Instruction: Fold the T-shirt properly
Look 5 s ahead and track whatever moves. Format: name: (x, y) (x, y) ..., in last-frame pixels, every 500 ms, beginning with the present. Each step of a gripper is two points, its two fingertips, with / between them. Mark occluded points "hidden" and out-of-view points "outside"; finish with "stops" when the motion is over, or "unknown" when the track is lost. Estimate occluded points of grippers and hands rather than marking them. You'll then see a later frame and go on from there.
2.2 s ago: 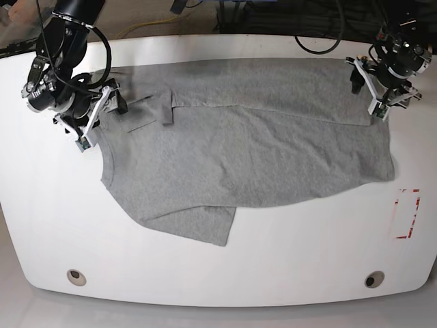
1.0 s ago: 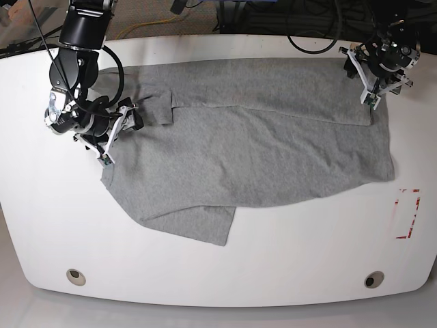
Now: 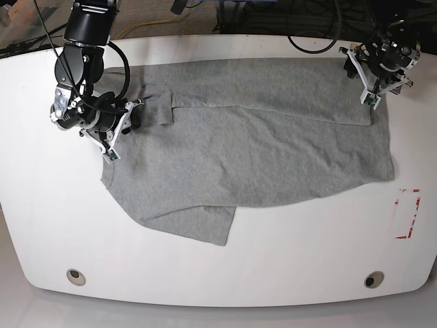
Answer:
grey T-shirt: (238, 141) (238, 142) (238, 143) (238, 146) (238, 147) (238, 147) (238, 147) (239, 148) (242, 149) (244, 151) (246, 152)
robot's left gripper: (374, 90)/(352, 81) (374, 90)/(353, 81) (377, 90)/(355, 80) (376, 90)/(355, 80) (384, 102)/(361, 93) (398, 132)/(375, 126) (376, 131)/(355, 125) (362, 131)/(360, 131) (371, 139)/(370, 139) (379, 145)/(378, 144) (388, 147)/(387, 147)
robot's right gripper: (137, 127)/(130, 130) (132, 133)/(131, 133) (128, 157)/(127, 158) (130, 160)/(129, 161) (121, 158)/(96, 166) (104, 121)/(78, 129) (108, 117)/(83, 124) (92, 111)/(66, 116) (113, 103)/(88, 108) (119, 91)/(96, 95) (120, 93)/(106, 97)

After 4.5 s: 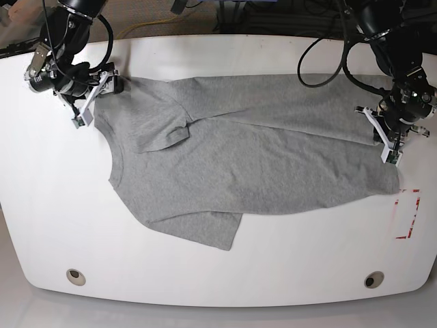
grey T-shirt: (244, 151) (246, 152) (248, 153) (249, 153) (249, 153) (249, 150) (245, 135) (242, 128) stops
robot's left gripper: (379, 145)/(378, 144) (388, 147)/(387, 147) (408, 159)/(379, 151) (416, 129)/(387, 117) (403, 107)/(383, 100) (390, 103)/(389, 103) (386, 81)/(386, 80) (393, 78)/(375, 70) (400, 107)/(378, 97) (416, 146)/(393, 138) (422, 165)/(401, 163)
robot's right gripper: (119, 91)/(96, 95) (120, 93)/(106, 97) (122, 94)/(104, 98) (118, 94)/(99, 99) (118, 91)/(100, 97) (120, 92)/(115, 93) (107, 72)/(104, 73) (105, 67)/(82, 73) (96, 104)/(69, 111) (109, 149)/(85, 156) (137, 189)/(115, 195)

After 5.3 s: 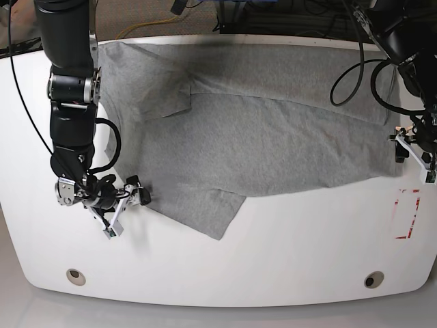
grey T-shirt: (241, 127) (241, 127) (242, 126) (242, 126) (241, 126) (237, 127) (234, 126) (234, 117) (229, 100) (230, 96) (231, 95)
robot's left gripper: (422, 167)/(401, 165) (423, 165)/(402, 163) (433, 165)/(405, 170) (415, 171)/(388, 177) (400, 176)/(393, 178) (386, 177)/(385, 177) (383, 183)/(382, 183) (390, 162)/(389, 161) (387, 130)/(387, 130) (386, 109)/(382, 108) (394, 123)/(375, 116)
robot's right gripper: (145, 204)/(123, 210) (173, 201)/(151, 206) (173, 202)/(169, 203) (170, 201)/(169, 201) (170, 201)/(169, 201) (155, 209)/(154, 210) (132, 212)/(131, 213) (107, 183)/(106, 183) (113, 123)/(112, 124) (117, 91)/(104, 95) (119, 105)/(98, 112)

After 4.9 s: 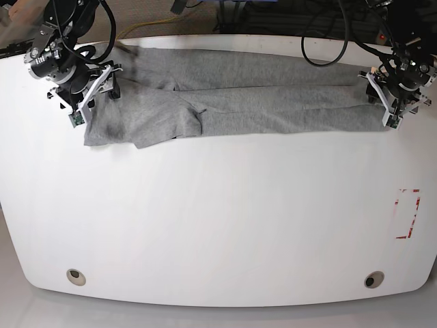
grey T-shirt: (231, 94) (229, 97) (222, 111) (222, 115) (222, 118) (221, 121) (220, 123) (216, 125) (205, 126) (196, 126) (194, 123)
robot's left gripper: (391, 114)/(373, 107) (370, 119)/(352, 111) (362, 130)/(345, 125) (374, 144)/(350, 139) (389, 130)/(363, 131) (368, 137)/(352, 137) (366, 133)/(363, 133) (307, 142)/(304, 140) (259, 147)/(256, 146) (220, 153)/(202, 137) (285, 168)/(264, 155)
robot's right gripper: (116, 99)/(94, 105) (127, 121)/(107, 125) (113, 145)/(95, 145) (95, 160)/(75, 163) (112, 141)/(92, 145) (117, 138)/(97, 143) (124, 134)/(106, 137) (126, 134)/(108, 137) (135, 136)/(117, 140) (136, 137)/(117, 141) (130, 133)/(110, 138)

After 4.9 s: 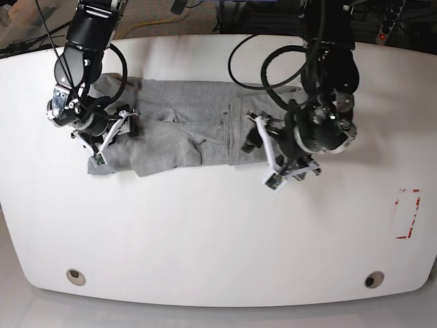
grey T-shirt: (194, 124) (192, 121) (191, 121) (184, 124) (172, 132) (169, 144) (187, 145) (191, 144) (193, 144) stops
robot's left gripper: (266, 170)/(246, 154) (318, 149)/(307, 145) (294, 134)/(293, 134) (289, 132)/(288, 132) (255, 141)/(254, 140) (230, 144)/(229, 143) (226, 142)/(225, 142) (226, 142)/(225, 142) (228, 144)/(224, 142) (253, 157)/(248, 155) (296, 146)/(291, 144)
robot's right gripper: (133, 135)/(114, 140) (88, 147)/(69, 143) (89, 133)/(74, 124) (122, 132)/(109, 129) (94, 149)/(92, 149) (135, 166)/(133, 167) (180, 165)/(178, 166) (216, 156)/(201, 165) (217, 160)/(193, 177) (184, 160)/(163, 169) (235, 175)/(215, 187)

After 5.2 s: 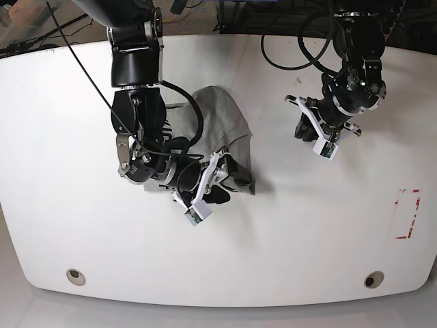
grey T-shirt: (197, 143) (196, 143) (196, 143) (209, 143) (225, 143) (243, 143) (264, 142) (286, 142) (292, 144) (321, 151) (423, 134)
robot's left gripper: (304, 144)/(299, 142) (259, 156)/(254, 152) (208, 133)/(204, 129) (241, 134)/(237, 130) (272, 155)/(268, 151) (245, 146)/(241, 141) (266, 139)/(262, 135) (311, 172)/(306, 168) (297, 166)/(272, 154) (334, 152)/(311, 145) (428, 132)/(407, 126)
robot's right gripper: (246, 184)/(227, 197) (166, 188)/(148, 196) (161, 191)/(151, 194) (161, 173)/(151, 177) (176, 157)/(164, 165) (174, 166)/(163, 173) (195, 140)/(184, 148) (248, 105)/(238, 116) (229, 122)/(218, 132) (188, 145)/(175, 152) (177, 156)/(164, 162)

